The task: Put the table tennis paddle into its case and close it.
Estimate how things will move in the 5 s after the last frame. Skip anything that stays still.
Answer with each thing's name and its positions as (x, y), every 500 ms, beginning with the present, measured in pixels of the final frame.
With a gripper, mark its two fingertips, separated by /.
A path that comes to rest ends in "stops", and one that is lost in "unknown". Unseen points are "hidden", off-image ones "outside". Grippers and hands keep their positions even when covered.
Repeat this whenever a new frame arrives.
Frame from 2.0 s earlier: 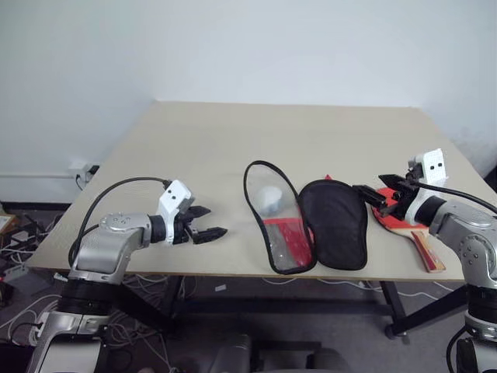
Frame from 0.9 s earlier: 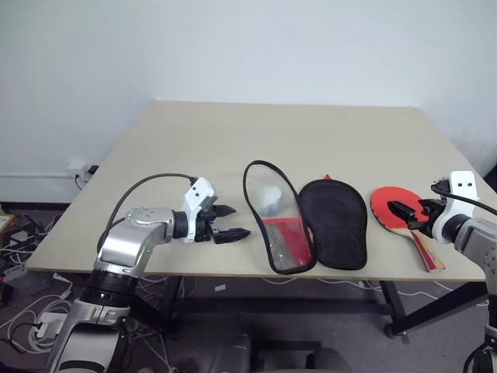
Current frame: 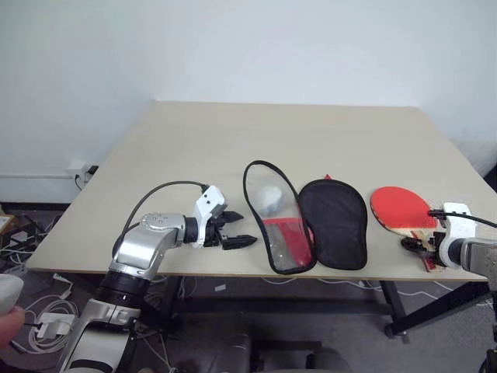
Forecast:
red table tennis paddle: (404, 219) (390, 209) (377, 199) (357, 195) (342, 205) (340, 207) (332, 211) (332, 214) stops
red and black paddle case: (305, 221) (305, 221) (305, 221) (305, 221) (305, 221) (304, 220) (304, 220) (304, 220) (309, 219) (329, 222) (333, 223)
blue and white plush zipper charm: (270, 200) (270, 200) (270, 200) (270, 199) (269, 198) (268, 198) (268, 198) (269, 198) (271, 197) (272, 186) (274, 184)
left gripper: (257, 239)/(244, 217) (260, 238)/(247, 216) (263, 236)/(251, 214) (267, 234)/(256, 212) (269, 233)/(260, 209) (269, 233)/(260, 209) (269, 233)/(259, 209) (269, 233)/(259, 209) (273, 230)/(263, 207) (335, 225)/(320, 203) (320, 226)/(306, 217)
right gripper: (401, 242)/(426, 236) (389, 231)/(407, 226) (376, 220)/(389, 216) (359, 215)/(367, 211) (342, 222)/(349, 219) (338, 226)/(345, 222) (332, 229)/(340, 225) (332, 235)/(346, 229) (352, 151)/(382, 157) (408, 125)/(434, 143) (405, 137)/(428, 154)

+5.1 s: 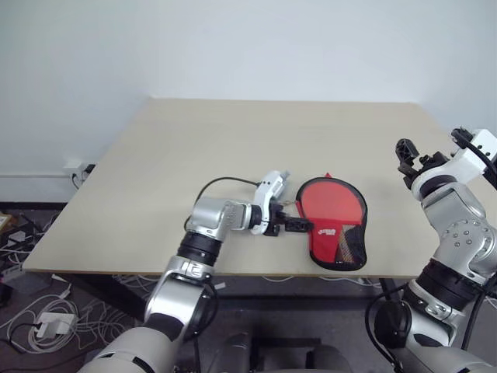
red table tennis paddle: (334, 214) (339, 216) (344, 216) (344, 215) (344, 215) (344, 215) (339, 225) (333, 238) (330, 242) stops
red and black paddle case: (333, 223) (339, 223) (345, 223) (347, 222) (348, 222) (349, 221) (343, 234) (335, 248) (332, 253) stops
blue and white plush zipper charm: (274, 184) (276, 186) (278, 187) (278, 188) (278, 189) (279, 189) (279, 193) (279, 198) stops
left gripper: (314, 226)/(300, 221) (336, 226)/(321, 223) (345, 231)/(332, 228) (342, 235)/(335, 230) (341, 234)/(334, 230) (341, 234)/(334, 230) (333, 247)/(324, 241) (324, 264)/(312, 254) (315, 262)/(304, 250) (315, 246)/(306, 231) (278, 183)/(268, 170)
right gripper: (401, 141)/(424, 158) (400, 140)/(422, 157) (402, 142)/(423, 159) (401, 143)/(423, 160) (400, 144)/(421, 161) (398, 145)/(419, 162) (391, 147)/(413, 163) (383, 150)/(405, 165) (370, 154)/(393, 166) (340, 162)/(368, 165) (318, 214)/(335, 211)

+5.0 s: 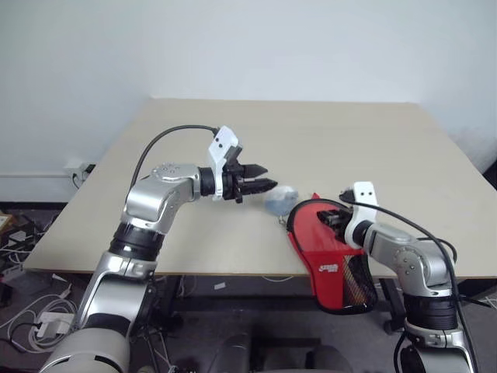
blue and white plush zipper charm: (281, 200) (281, 200) (282, 198) (286, 187) (293, 173) (310, 172) (330, 175) (331, 190) (331, 201) stops
left gripper: (278, 183)/(268, 170) (287, 200)/(271, 183) (283, 204)/(275, 193) (284, 193)/(280, 187) (291, 179)/(287, 174) (307, 178)/(303, 172) (325, 183)/(322, 176) (333, 188)/(324, 178) (331, 196)/(320, 182) (309, 212)/(304, 194) (334, 233)/(324, 213)
right gripper: (318, 214)/(335, 211) (310, 224)/(322, 220) (310, 223)/(322, 219) (311, 225)/(323, 220) (312, 228)/(324, 223) (312, 232)/(324, 226) (312, 237)/(324, 230) (318, 239)/(331, 230) (322, 234)/(339, 224) (323, 206)/(350, 197) (324, 197)/(350, 192)

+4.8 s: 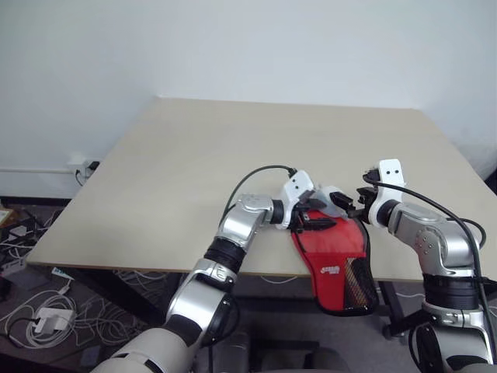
red table tennis paddle: (332, 245) (332, 245) (332, 245) (333, 245) (335, 244) (340, 245) (344, 245) stops
red and black paddle case: (335, 256) (335, 256) (335, 256) (336, 256) (337, 256) (343, 257) (346, 258) stops
blue and white plush zipper charm: (330, 200) (328, 202) (327, 198) (335, 186) (363, 186) (397, 225) (412, 268) (428, 326) (404, 348) (375, 344) (396, 328)
left gripper: (337, 223)/(327, 204) (328, 247)/(319, 227) (329, 242)/(319, 224) (330, 241)/(319, 223) (330, 240)/(319, 222) (334, 239)/(323, 222) stops
right gripper: (330, 195)/(357, 190) (315, 200)/(339, 196) (323, 199)/(335, 194) (327, 189)/(338, 184) (354, 190)/(364, 184) (392, 226)/(403, 221) (407, 268)/(422, 263) (423, 329)/(439, 320) (399, 357)/(414, 344) (371, 354)/(388, 339) (388, 335)/(405, 317)

